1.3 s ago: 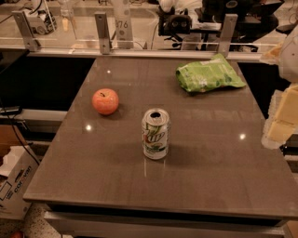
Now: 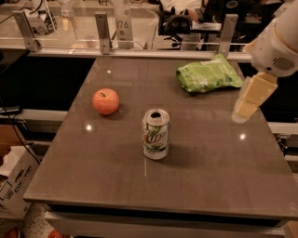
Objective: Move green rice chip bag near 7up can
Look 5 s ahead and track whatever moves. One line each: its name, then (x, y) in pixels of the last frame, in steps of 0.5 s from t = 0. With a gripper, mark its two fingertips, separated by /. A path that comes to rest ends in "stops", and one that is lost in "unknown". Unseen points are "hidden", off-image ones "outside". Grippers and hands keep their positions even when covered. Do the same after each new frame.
robot gripper: (238, 120)/(240, 98) (230, 108)/(230, 88) (223, 98)/(219, 80) (222, 95)/(216, 76) (221, 95)/(212, 75) (219, 96)/(209, 76) (216, 95)/(208, 77) (212, 93)/(207, 79) (211, 91)/(208, 82) (212, 87)/(209, 79) (212, 84)/(210, 76)

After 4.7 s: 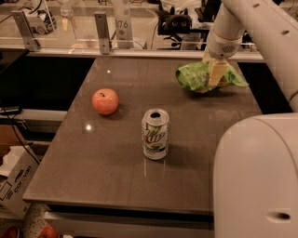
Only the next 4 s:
green rice chip bag: (210, 76) (212, 75) (219, 79) (221, 93) (220, 106) (216, 116) (211, 124) (206, 124) (204, 129)
robot gripper: (212, 86)/(210, 78) (214, 86)/(212, 78) (222, 92)/(219, 83) (226, 106)/(223, 96) (226, 119)/(223, 109) (222, 129)/(218, 119) (217, 137)/(214, 126) (212, 137)/(208, 126) (209, 137)/(196, 114)

